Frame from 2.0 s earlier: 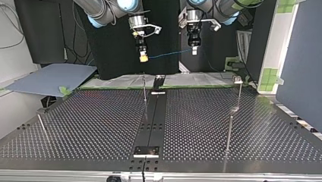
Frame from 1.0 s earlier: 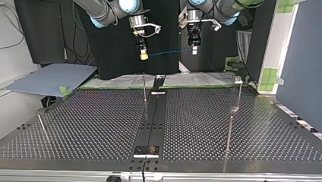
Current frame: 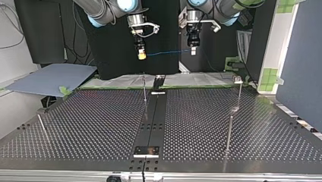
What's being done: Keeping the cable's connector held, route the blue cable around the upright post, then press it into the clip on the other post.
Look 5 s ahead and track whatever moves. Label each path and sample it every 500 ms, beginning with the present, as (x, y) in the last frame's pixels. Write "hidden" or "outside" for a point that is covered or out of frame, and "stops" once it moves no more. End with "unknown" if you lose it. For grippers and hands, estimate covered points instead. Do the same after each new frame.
blue cable with connector: (177, 51) (177, 52) (179, 57) (183, 62) (187, 68) (191, 77) (197, 88) (202, 98) (206, 107) (210, 116) (216, 126)
robot's left gripper: (193, 53) (193, 55) (199, 59) (205, 60) (212, 67) (219, 76) (227, 88) (238, 100) (244, 112) (257, 131) (270, 140)
robot's right gripper: (142, 55) (144, 57) (145, 62) (144, 69) (145, 77) (148, 86) (149, 97) (149, 107) (152, 113) (156, 118) (157, 126)

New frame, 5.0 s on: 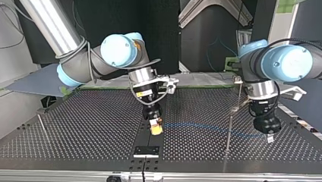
blue cable with connector: (216, 126) (214, 126) (210, 125) (209, 125) (210, 122) (209, 118) (208, 115) (207, 111) (206, 107) (205, 105) (204, 103)
robot's left gripper: (270, 140) (261, 141) (252, 137) (245, 136) (244, 132) (235, 129) stops
robot's right gripper: (157, 126) (160, 125) (157, 125) (159, 122) (163, 115) (164, 109) (162, 99) (161, 92) (160, 85) (160, 78) (157, 73)

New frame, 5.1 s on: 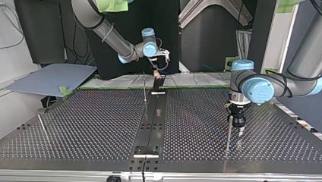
blue cable with connector: (203, 103) (201, 101) (199, 101) stops
robot's left gripper: (235, 130) (236, 130) (236, 130) (236, 130) (236, 130) (238, 126) (238, 126) (243, 124) (244, 127) (244, 124) (242, 118)
robot's right gripper: (156, 71) (148, 66) (138, 61) (133, 58) (130, 60) stops

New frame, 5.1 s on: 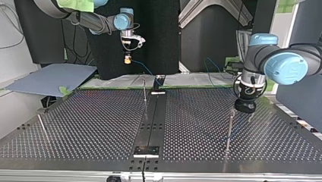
robot's left gripper: (242, 117) (242, 114) (248, 111) (249, 116) (246, 116) (239, 115) (240, 114) (242, 114) (242, 114) (239, 113) (224, 112)

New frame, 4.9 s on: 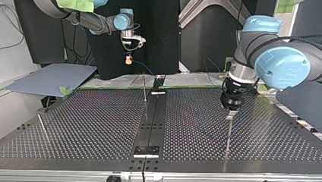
robot's left gripper: (227, 111) (214, 115) (206, 119) (197, 122) (200, 122) (199, 121) (198, 118) (196, 118) (196, 112) (194, 105) (189, 98)

